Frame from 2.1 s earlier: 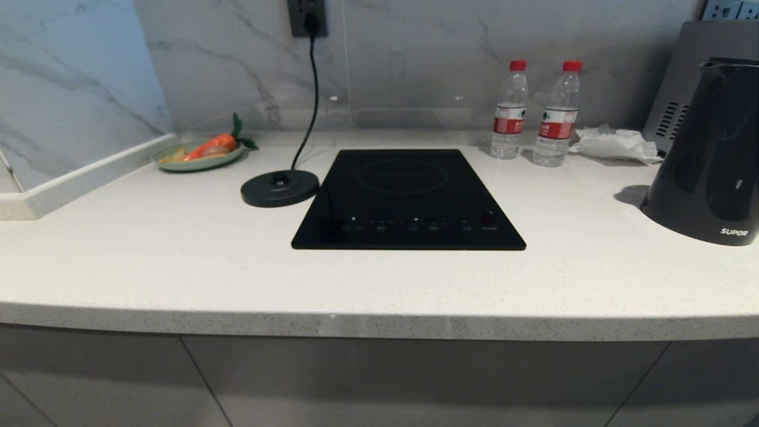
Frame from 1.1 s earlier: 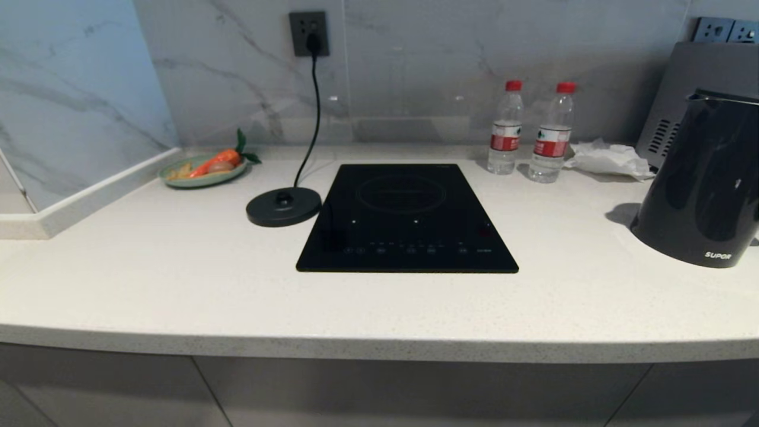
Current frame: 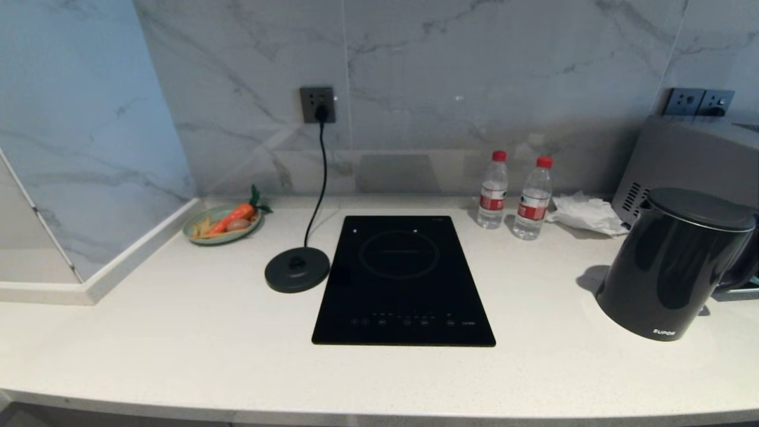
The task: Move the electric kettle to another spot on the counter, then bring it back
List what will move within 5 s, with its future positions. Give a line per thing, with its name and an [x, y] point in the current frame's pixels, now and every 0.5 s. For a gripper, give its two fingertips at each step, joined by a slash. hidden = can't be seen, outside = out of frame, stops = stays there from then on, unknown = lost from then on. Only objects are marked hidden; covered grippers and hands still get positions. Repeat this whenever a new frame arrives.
black electric kettle: [675, 263] [671, 272] [668, 281] [664, 289] stops

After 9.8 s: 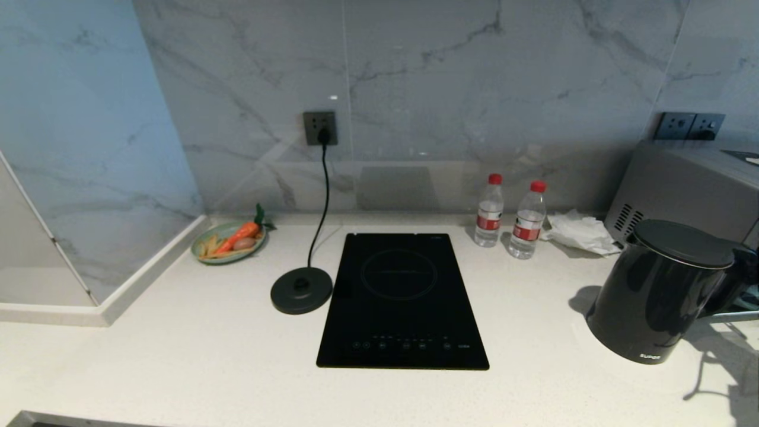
black electric kettle: [666, 289] [660, 288] [654, 287] [648, 286] [641, 284] [634, 283] [628, 281] [624, 280] [622, 280] [630, 287] [627, 279]
robot's right gripper: outside [747, 264]/[749, 263] [730, 263]/[732, 263] [718, 261]/[720, 261] [705, 262]/[707, 262] [707, 254]/[709, 254] [697, 253]/[699, 253] [689, 252]/[691, 251] [684, 251]/[686, 250] [689, 240]/[691, 240] [689, 230]/[691, 230]

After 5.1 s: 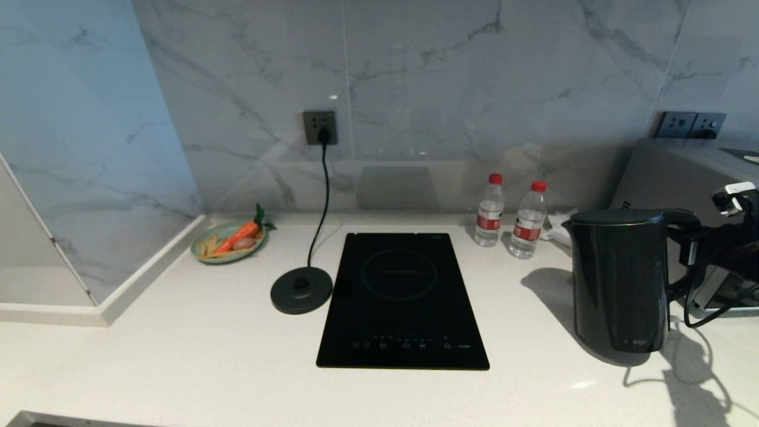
black electric kettle: [626, 278] [617, 263] [601, 248] [588, 238] [575, 232] [562, 227] [541, 219] [495, 195] [451, 192] [411, 199] [388, 206]
robot's right gripper: [689, 229]/[691, 229] [679, 210]/[681, 210] [660, 192]/[662, 191] [646, 181]/[648, 181] [635, 177]/[637, 177] [622, 172]/[624, 171] [597, 164]/[599, 164] [551, 137]/[553, 136] [495, 135]/[496, 134] [456, 135]/[458, 135] [433, 148]/[434, 147]

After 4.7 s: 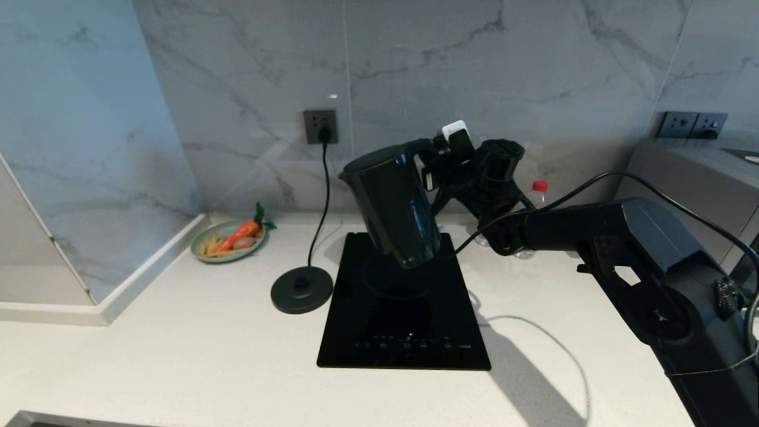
black electric kettle: [395, 205] [383, 207] [375, 211] [368, 215] [361, 219] [360, 221] [353, 222] [340, 222] [332, 222] [332, 218] [336, 213]
robot's right gripper: [441, 145]/[442, 144] [428, 149]/[430, 148] [416, 153]/[418, 152] [410, 155]/[412, 154] [408, 156]/[410, 155] [407, 159]/[409, 158] [401, 162]/[403, 161] [393, 159]/[395, 158] [386, 154]/[388, 154] stops

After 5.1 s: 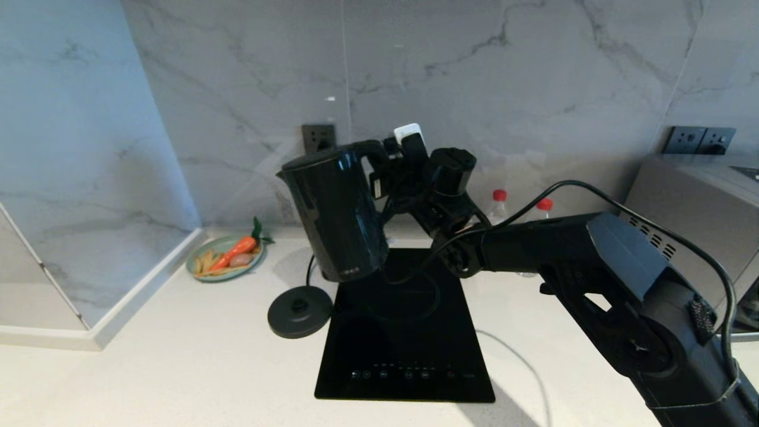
black electric kettle: [337, 212] [336, 217] [330, 222] [329, 231] [332, 236] [323, 247] [318, 251] [317, 248] [315, 242] [305, 252] [310, 248]
robot's right gripper: [385, 149]/[387, 149] [385, 151]/[387, 150] [383, 157]/[385, 156] [382, 161]/[383, 161] [376, 171]/[377, 171] [365, 178]/[366, 178] [361, 182]/[362, 182] [362, 178]/[364, 177] [364, 174]/[366, 174] [356, 182]/[357, 181] [361, 182]/[362, 181]

